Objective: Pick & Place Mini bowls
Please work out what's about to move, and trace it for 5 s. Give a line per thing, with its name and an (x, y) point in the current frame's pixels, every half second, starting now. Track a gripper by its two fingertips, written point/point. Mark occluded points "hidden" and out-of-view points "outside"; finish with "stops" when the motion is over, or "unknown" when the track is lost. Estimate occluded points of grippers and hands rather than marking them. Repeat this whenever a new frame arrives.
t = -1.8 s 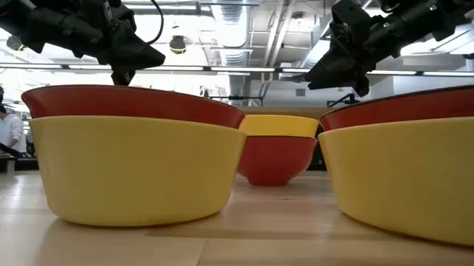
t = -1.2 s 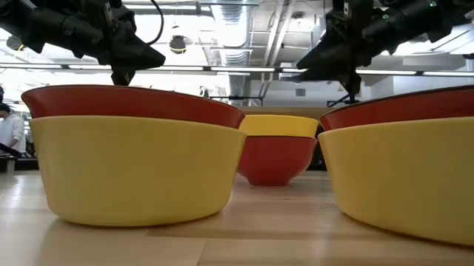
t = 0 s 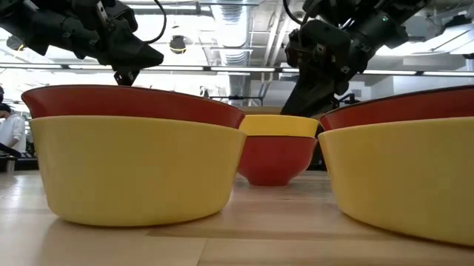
small yellow bowl: (276, 135) (276, 135) (276, 135) (275, 133) (274, 130) (276, 127) (277, 125) (275, 127) (267, 115) (257, 99) (246, 77)
robot's right gripper: (283, 116)/(285, 122) (287, 119)/(289, 125) (289, 121)/(291, 127) (291, 121)/(292, 126) (289, 135)/(291, 140) (287, 132)/(289, 138) (288, 135)/(288, 135) (289, 133)/(289, 133) (282, 122)/(282, 122) (268, 100)/(268, 100) (256, 74)/(256, 74)

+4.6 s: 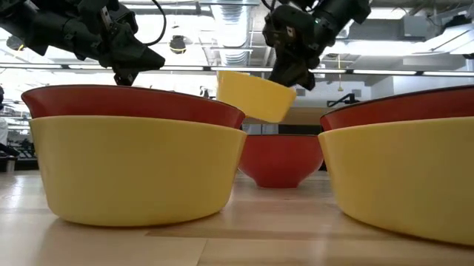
small yellow bowl: (255, 95) (244, 71) (236, 52) (240, 50) (253, 56) (271, 62) (288, 57) (261, 51) (261, 54) (262, 58) (262, 61)
robot's left gripper: (165, 66)/(164, 63) (165, 66)/(164, 63) (165, 64)/(165, 62) (170, 51)/(170, 49) (184, 9)/(183, 6) outside (221, 5)/outside (224, 16)/(224, 9) (236, 30)/(238, 21) (239, 42)/(242, 33) (236, 39)/(239, 30)
robot's right gripper: (265, 94)/(265, 94) (253, 67)/(253, 67) (248, 52)/(248, 52) (251, 46)/(251, 46) (264, 55)/(264, 55) (279, 61)/(279, 61) (291, 62)/(291, 62) (271, 56)/(271, 56) (272, 60)/(272, 60) stops

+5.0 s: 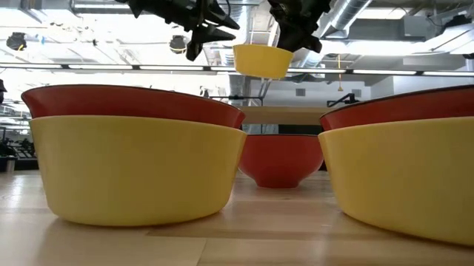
small yellow bowl: (262, 61) (258, 58) (255, 56) (251, 56) (248, 53) (246, 46) (242, 39) (234, 35) (222, 48) (217, 76) (216, 92)
robot's left gripper: (236, 39)/(239, 30) (236, 45)/(240, 31) (232, 55)/(237, 42) (232, 54)/(235, 47) (232, 53)/(233, 52) (233, 51)/(234, 51) (232, 52)/(232, 51) (223, 47)/(223, 46) (204, 46)/(204, 46) (205, 79)/(205, 79) (203, 90)/(203, 90)
robot's right gripper: (275, 61)/(275, 61) (273, 59)/(273, 59) (267, 54)/(267, 54) (266, 53)/(266, 53) (264, 51)/(264, 51) (260, 46)/(263, 50) (268, 30)/(271, 35) outside/(309, 4) outside outside outside

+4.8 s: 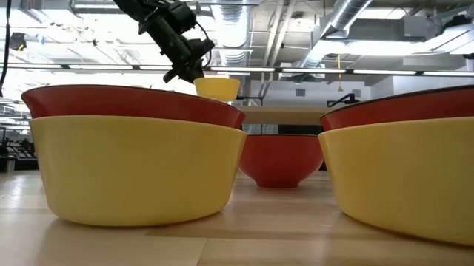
small yellow bowl: (217, 89) (214, 96) (213, 98) stops
robot's left gripper: (205, 88)/(205, 88) (202, 90)/(203, 90) (202, 90)/(204, 89) (200, 91)/(202, 90) (200, 89)/(202, 88) (196, 35)/(198, 33) outside (180, 7)/(179, 3) (177, 27)/(176, 22) (176, 34)/(176, 29) (177, 33)/(176, 28)
robot's right gripper: outside outside outside outside outside outside (296, 23)/(299, 27) (286, 23)/(289, 29) (268, 66)/(271, 72) (279, 93)/(280, 99) (290, 129)/(291, 133)

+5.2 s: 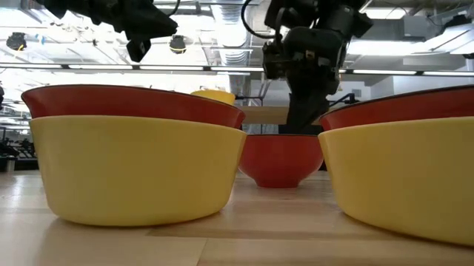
red bowl with floral interior: (278, 160) (278, 160) (278, 160) (278, 160) (278, 159) (278, 159) (281, 160) (284, 159) (288, 159) (292, 159) (287, 153)
robot's right gripper: (291, 134)/(292, 138) (296, 136)/(297, 140) (294, 135)/(295, 139) (291, 134)/(292, 138) (288, 147)/(290, 151) (293, 160)/(294, 163) (301, 154)/(303, 157) (298, 146)/(299, 149) (297, 146)/(298, 148) (301, 147)/(301, 147) (290, 117)/(290, 117)

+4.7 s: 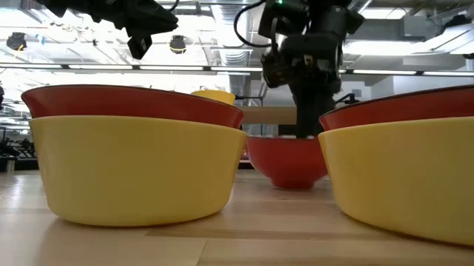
red bowl with floral interior: (293, 160) (283, 146) (295, 155) (299, 158) (294, 158) (293, 158) (294, 159) (294, 160) (294, 160) (298, 160) (301, 160)
robot's right gripper: (301, 138)/(301, 138) (290, 115)/(290, 115) (300, 129)/(300, 129) (303, 137)/(303, 137) (298, 136)/(298, 136) (297, 136)/(297, 136) (295, 135)/(296, 137) (294, 136)/(294, 137) (302, 147)/(302, 148) stops

